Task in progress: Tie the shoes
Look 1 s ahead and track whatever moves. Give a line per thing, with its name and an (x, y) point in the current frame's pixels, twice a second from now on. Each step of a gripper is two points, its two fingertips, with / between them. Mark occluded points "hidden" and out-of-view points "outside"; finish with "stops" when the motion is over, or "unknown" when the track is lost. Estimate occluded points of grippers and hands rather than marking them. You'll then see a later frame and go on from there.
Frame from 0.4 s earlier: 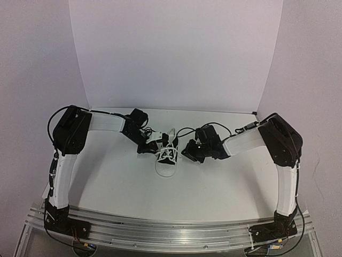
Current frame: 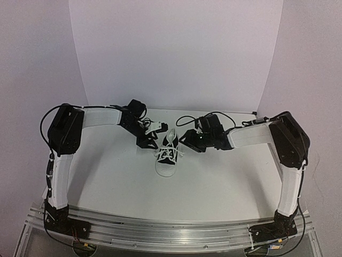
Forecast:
robot's left gripper: (157, 139)/(157, 148) (149, 140)/(149, 146) (115, 138)/(123, 150)
robot's right gripper: (180, 141)/(187, 145) (181, 132)/(188, 135) (220, 135)/(229, 141)

